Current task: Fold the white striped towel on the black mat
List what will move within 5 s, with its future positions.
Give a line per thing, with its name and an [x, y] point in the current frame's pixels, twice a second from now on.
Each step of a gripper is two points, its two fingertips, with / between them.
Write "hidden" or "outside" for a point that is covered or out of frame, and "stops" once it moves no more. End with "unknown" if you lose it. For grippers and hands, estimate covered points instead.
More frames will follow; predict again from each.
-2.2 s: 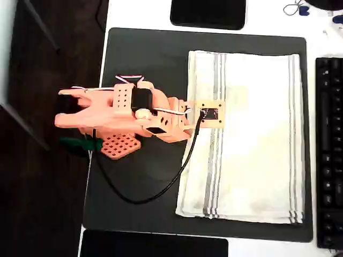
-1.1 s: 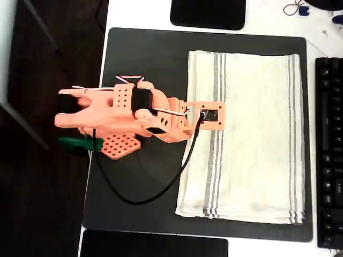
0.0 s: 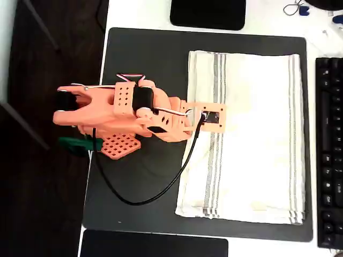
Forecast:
white striped towel: [243, 137] [243, 137] [243, 137] [243, 137] [243, 137] [243, 137] [243, 137] [243, 138] [243, 140] [244, 158] [244, 168]
salmon robot gripper: [183, 133]/[183, 128] [192, 112]/[192, 107] [201, 91]/[200, 85] [208, 76]/[206, 67] [214, 64]/[211, 51] [223, 63]/[219, 48] [228, 65]/[226, 56] [232, 73]/[231, 68] [234, 86]/[234, 81] [228, 120]/[229, 116] [224, 162]/[226, 158]

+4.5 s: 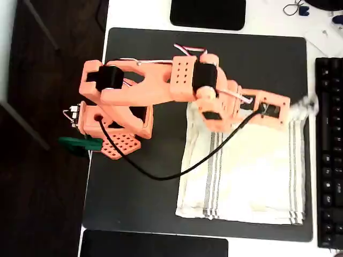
white striped towel: [244, 158] [244, 168] [243, 171] [243, 170] [243, 170] [243, 170] [243, 171] [243, 172] [244, 175] stops
salmon robot gripper: [228, 120]/[229, 116] [224, 162]/[226, 158] [222, 189]/[224, 185] [218, 192]/[223, 183] [220, 191]/[227, 179] [228, 195]/[233, 182] [234, 191]/[236, 186] [244, 188]/[246, 184] [241, 202]/[243, 197] [233, 214]/[237, 207] [224, 196]/[231, 184]

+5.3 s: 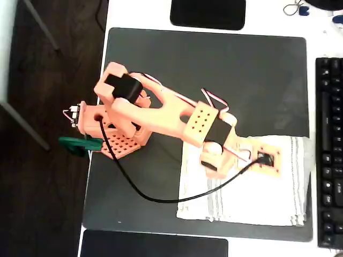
white striped towel: [244, 177] [244, 177] [244, 177] [244, 177] [244, 177] [244, 177] [241, 176] [230, 173] [235, 174] [245, 175] [249, 175]
salmon robot gripper: [221, 176]/[227, 163] [212, 157]/[214, 149] [203, 152]/[205, 145] [182, 170]/[190, 163] [177, 174]/[199, 169] [175, 176]/[203, 173] [182, 174]/[196, 173] [187, 172]/[192, 170] [225, 172]/[230, 170] [256, 174]/[265, 168] [265, 177]/[281, 166]

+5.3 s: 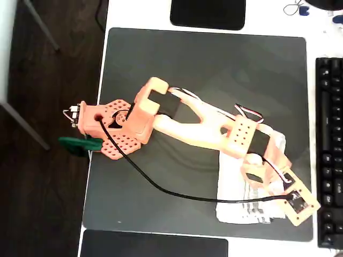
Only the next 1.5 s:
salmon robot gripper: [271, 179]/[290, 165] [270, 168]/[282, 157] [270, 157]/[274, 148] [264, 150]/[265, 144]

